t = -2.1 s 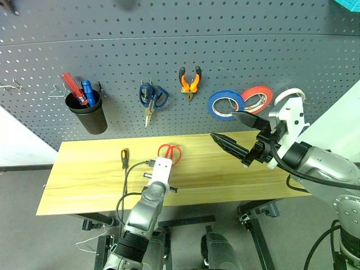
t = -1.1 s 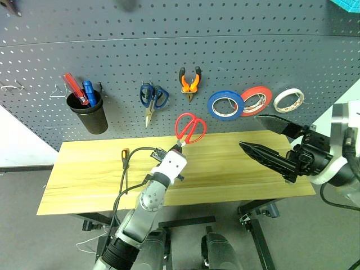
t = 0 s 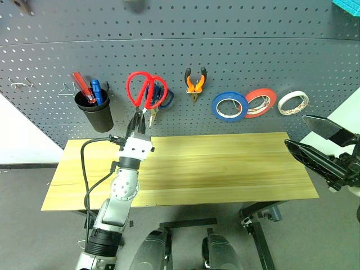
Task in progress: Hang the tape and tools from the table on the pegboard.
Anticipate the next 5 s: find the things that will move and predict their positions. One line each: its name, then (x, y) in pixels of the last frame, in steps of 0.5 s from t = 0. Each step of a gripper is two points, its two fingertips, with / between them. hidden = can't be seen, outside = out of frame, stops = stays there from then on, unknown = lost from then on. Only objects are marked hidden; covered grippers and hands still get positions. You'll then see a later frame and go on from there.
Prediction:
red-handled scissors: (145, 98) (148, 101) (155, 107) (158, 107) (159, 105) (156, 107) (154, 110) (155, 106) (154, 103) (153, 100) (149, 95)
black and orange screwdriver: hidden hidden hidden (129, 167) (129, 167) (129, 167) (128, 167) (130, 167) (128, 164) (126, 161) (123, 159)
left gripper: (138, 110)/(142, 111) (141, 112)/(145, 114) (148, 118)/(152, 119) (151, 117)/(155, 118) (152, 117)/(158, 119) (148, 123)/(162, 126) (144, 130)/(163, 136) (108, 151)/(132, 151) (106, 153)/(130, 152) (105, 154)/(129, 154) (105, 157)/(129, 154)
right gripper: (285, 141)/(302, 116) (285, 140)/(303, 116) (283, 140)/(301, 117) (281, 141)/(299, 118) (280, 142)/(298, 119) (279, 142)/(297, 119) (278, 142)/(296, 119) (276, 145)/(295, 121) (271, 157)/(287, 131) (266, 169)/(278, 142) (269, 176)/(280, 149)

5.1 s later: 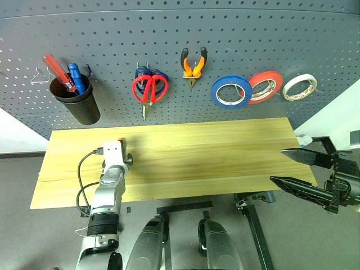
black and orange screwdriver: (122, 158) (121, 157) (120, 156) (120, 156) (121, 156) (122, 155) (125, 157) (133, 157) (141, 156) (154, 144) (161, 137)
left gripper: (105, 157)/(129, 154) (103, 160)/(127, 157) (104, 157)/(127, 153) (105, 153)/(127, 149) (108, 153)/(127, 149) (118, 151)/(123, 150) (122, 152)/(126, 151) (129, 153)/(134, 152) (138, 150)/(143, 151) (152, 138)/(157, 138) (159, 131)/(164, 132)
right gripper: (269, 177)/(281, 151) (271, 182)/(281, 155) (272, 184)/(282, 158) (273, 187)/(283, 161) (273, 187)/(283, 161) (272, 187)/(283, 161) (271, 183)/(282, 157) (271, 177)/(285, 151) (271, 171)/(286, 145) (269, 166)/(286, 141) (266, 162)/(284, 137)

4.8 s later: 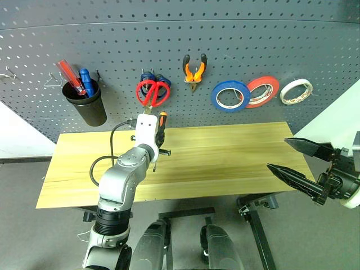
red-handled scissors: (152, 98) (154, 103) (159, 106) (158, 107) (157, 104) (157, 101) (155, 97) (157, 97) (157, 97) (159, 108) (158, 115)
black and orange screwdriver: (159, 137) (163, 138) (175, 111) (130, 38) (115, 43) (99, 47) (86, 53) (96, 87) (97, 87) hidden (109, 113)
left gripper: (157, 131)/(163, 132) (162, 131)/(167, 133) (174, 107)/(179, 110) (126, 35)/(136, 37) (110, 39)/(120, 40) (94, 42)/(104, 44) (81, 48)/(92, 49) (38, 39)/(88, 43) (55, 13)/(106, 22) (138, 10)/(178, 37) (139, 84)/(184, 110)
right gripper: (267, 164)/(284, 139) (265, 158)/(283, 134) (266, 152)/(285, 128) (265, 150)/(283, 127) (267, 155)/(282, 132) (268, 160)/(281, 137) (269, 165)/(281, 141) (267, 162)/(280, 138) (265, 157)/(279, 133) (256, 142)/(273, 118) (236, 153)/(254, 135)

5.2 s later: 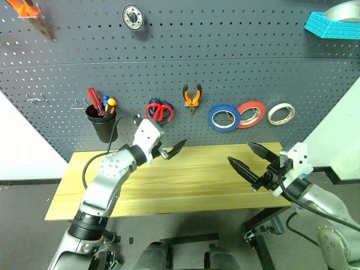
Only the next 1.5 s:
red-handled scissors: (158, 118) (156, 122) (156, 123) (155, 125)
black and orange screwdriver: (109, 113) (109, 117) (108, 119) (107, 120)
left gripper: (139, 114)/(187, 140) (140, 154)/(162, 170) (128, 177)/(145, 188) (126, 180)/(143, 190)
right gripper: (228, 157)/(246, 142) (243, 178)/(267, 173) (247, 194)/(272, 193) (235, 181)/(258, 181)

